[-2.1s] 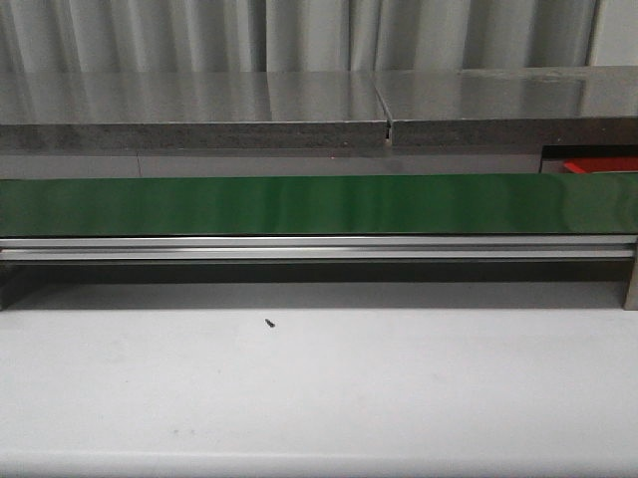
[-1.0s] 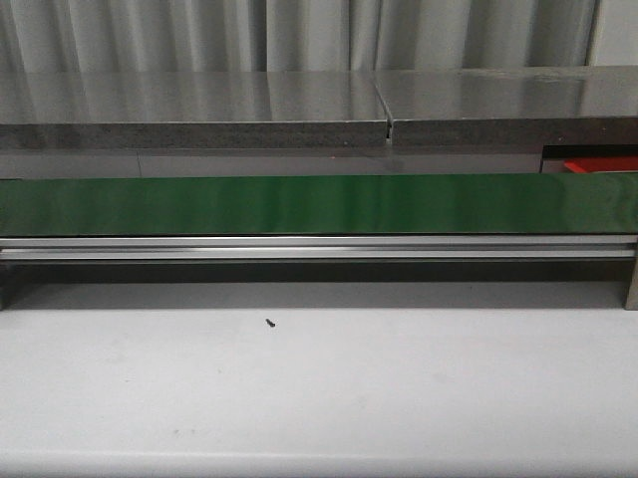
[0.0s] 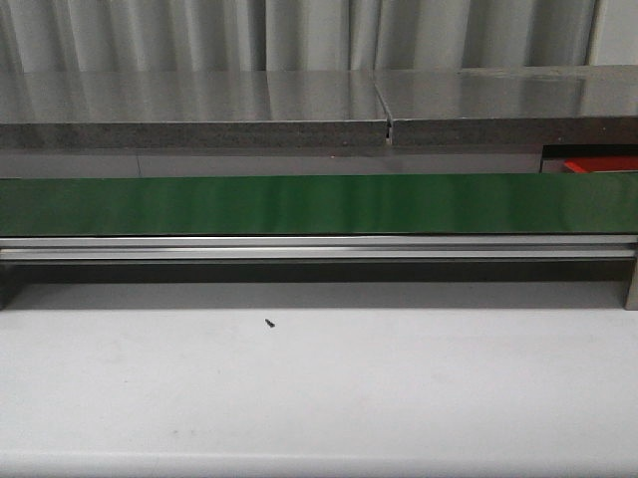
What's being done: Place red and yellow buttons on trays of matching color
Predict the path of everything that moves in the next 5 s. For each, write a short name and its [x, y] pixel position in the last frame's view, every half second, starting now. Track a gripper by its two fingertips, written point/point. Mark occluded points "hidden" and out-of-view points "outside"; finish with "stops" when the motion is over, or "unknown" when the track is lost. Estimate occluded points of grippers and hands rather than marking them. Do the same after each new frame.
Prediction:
yellow push button: hidden hidden hidden hidden hidden hidden hidden [1, 191] [18, 179] [43, 171] [81, 171]

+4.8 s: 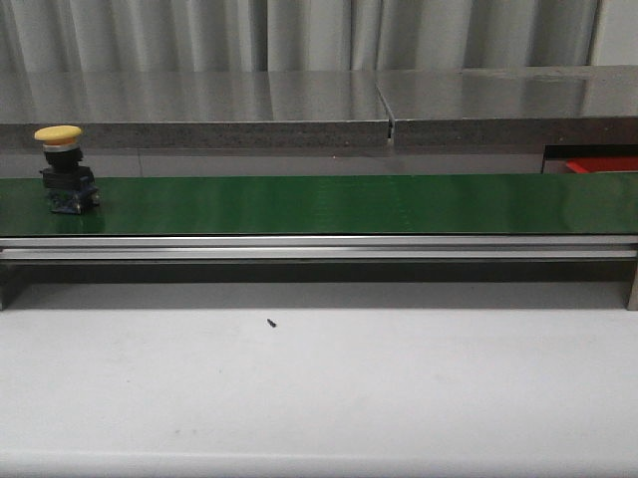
yellow push button: [67, 171] [102, 171] [141, 171] [183, 170] [221, 169] [256, 169] [294, 169] [335, 169] [376, 168] [415, 168] [455, 168]
red push button: hidden hidden hidden hidden hidden hidden hidden hidden [4, 174] [32, 173] [67, 172]

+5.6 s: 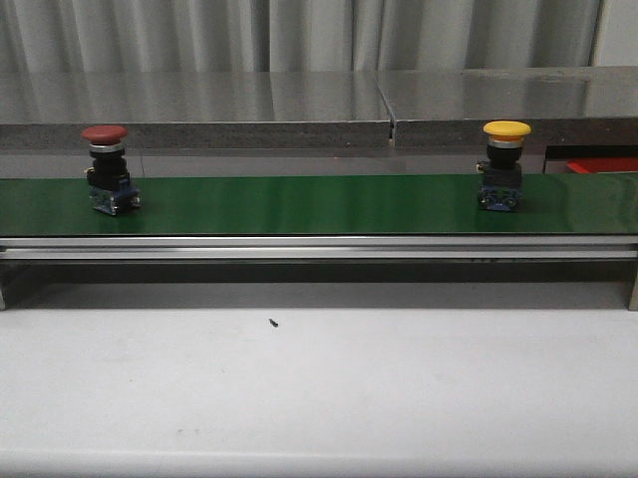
yellow push button: [502, 167] [546, 167] [589, 166] [627, 165] hidden hidden hidden hidden hidden hidden hidden
red push button: [110, 170] [151, 170] [191, 170] [228, 169] [265, 169] [299, 169] [341, 168] [379, 168] [418, 168] [455, 167] [495, 167]
robot's right gripper: outside outside [608, 130]/outside [631, 159]/outside outside outside outside outside outside outside outside

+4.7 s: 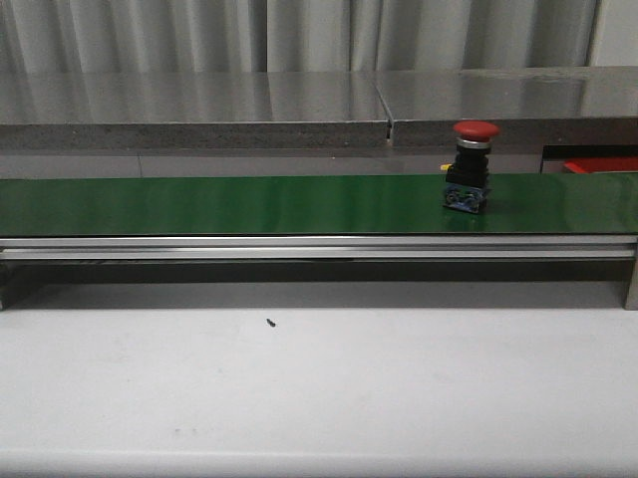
red push button: [470, 167] [512, 167] [554, 167] [595, 166] [630, 166] hidden hidden hidden hidden hidden hidden
robot's right gripper: outside outside outside [612, 147]/outside [622, 151]/outside outside outside outside outside outside outside

